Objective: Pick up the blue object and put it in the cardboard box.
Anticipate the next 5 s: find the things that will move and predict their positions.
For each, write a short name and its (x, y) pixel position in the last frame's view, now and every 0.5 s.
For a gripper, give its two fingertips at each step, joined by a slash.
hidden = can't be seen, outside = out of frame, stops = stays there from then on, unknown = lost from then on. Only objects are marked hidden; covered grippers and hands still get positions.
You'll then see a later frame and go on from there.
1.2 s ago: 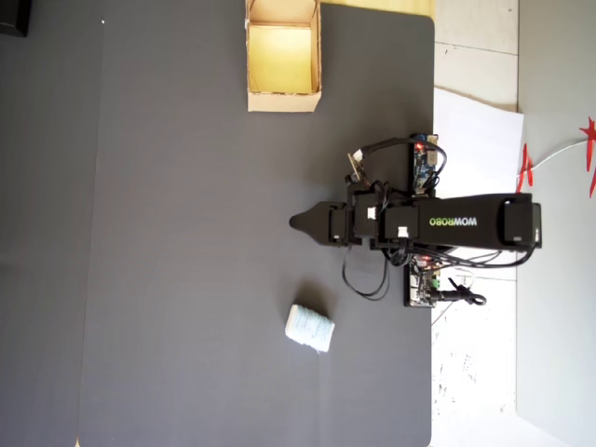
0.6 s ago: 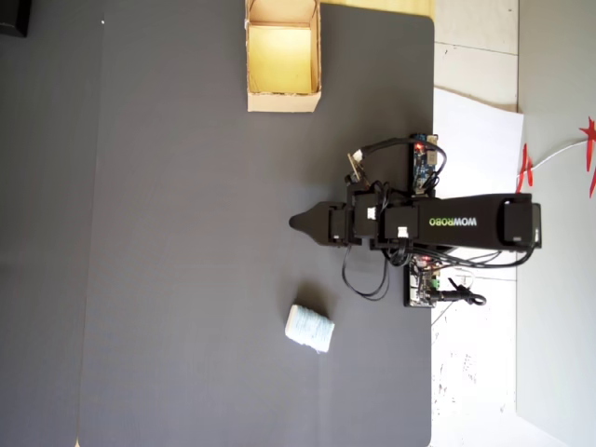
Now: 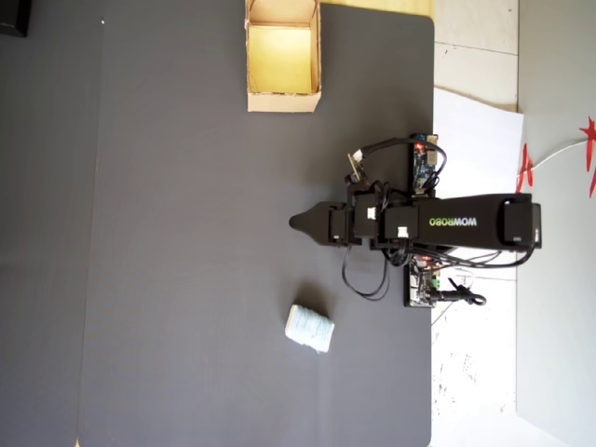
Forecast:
light blue yarn spool: (309, 328) (309, 328) (309, 328) (309, 328) (309, 328) (309, 328) (309, 328) (309, 328) (309, 327) (308, 327) (304, 310)
black robot gripper: (290, 222)/(294, 223) (290, 231)/(295, 232) (290, 241)/(295, 241) (296, 274)/(301, 272) (307, 306)/(311, 302) (312, 323)/(319, 314) (309, 336)/(324, 316) (306, 348)/(329, 318) (307, 349)/(326, 321) (305, 349)/(319, 328) (300, 331)/(310, 318)

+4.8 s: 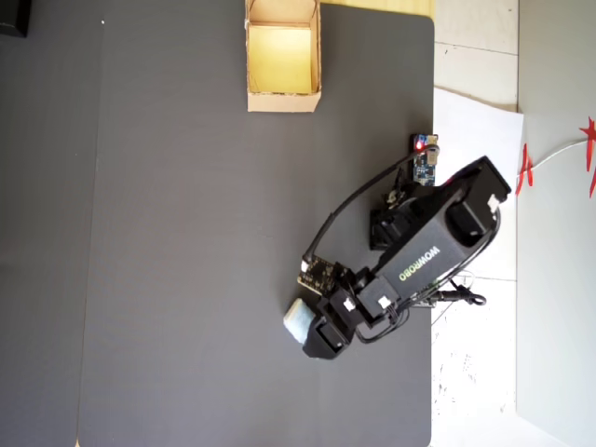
light blue yarn spool: (307, 326) (300, 285) (292, 229) (288, 151) (289, 74) (300, 29) (301, 36) stops
black robot gripper: (304, 349)/(315, 332) (294, 304)/(303, 297) (281, 241)/(290, 241) (276, 153)/(283, 161) (277, 64)/(284, 80) (279, 34)/(284, 69) (266, 80)/(273, 110) (260, 170)/(268, 184) (279, 235)/(285, 235) (286, 234)/(291, 234) (290, 234)/(294, 234)

